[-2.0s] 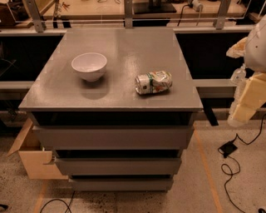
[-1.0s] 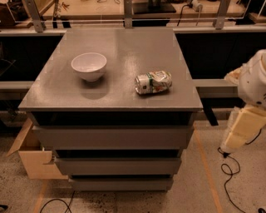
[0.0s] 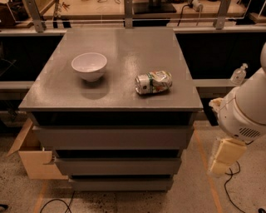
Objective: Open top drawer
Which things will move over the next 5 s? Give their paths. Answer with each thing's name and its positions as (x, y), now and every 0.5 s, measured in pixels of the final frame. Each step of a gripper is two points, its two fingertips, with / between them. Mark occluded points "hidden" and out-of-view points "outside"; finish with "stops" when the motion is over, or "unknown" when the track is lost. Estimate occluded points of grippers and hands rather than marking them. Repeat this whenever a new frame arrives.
robot gripper with yellow fingers: (210, 104)/(212, 174) (188, 116)/(195, 182) (171, 126)/(180, 190) (169, 126)/(178, 189) (166, 126)/(173, 186) (161, 121)/(167, 179) (155, 118)/(160, 171) (156, 117)/(159, 167) (155, 120)/(157, 162) (155, 123)/(156, 158) (158, 129)/(158, 152)

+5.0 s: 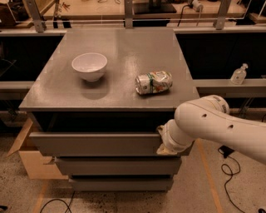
grey top drawer: (113, 134) (113, 136) (113, 136) (113, 136) (113, 136) (113, 137) (113, 137) (113, 137) (113, 137) (113, 139) (112, 143)
robot gripper with yellow fingers: (158, 129)/(158, 152) (158, 131)/(159, 149) (159, 132)/(160, 147) (160, 133)/(160, 147) (160, 133)/(160, 147) (160, 131)/(161, 153) (162, 124)/(166, 169) (163, 120)/(167, 174) (163, 121)/(166, 174) (166, 131)/(167, 169) (171, 143)/(170, 164)

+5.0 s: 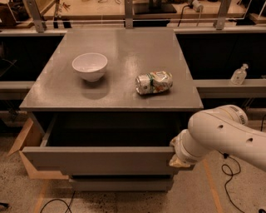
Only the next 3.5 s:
grey top drawer: (112, 143) (112, 148) (111, 151) (111, 154) stops
robot gripper with yellow fingers: (171, 143)/(170, 164) (173, 151)/(174, 170) (175, 157)/(176, 176) (177, 160)/(177, 180) (179, 164)/(179, 185) (179, 164)/(179, 184) (181, 156)/(180, 185) (189, 139)/(188, 195)

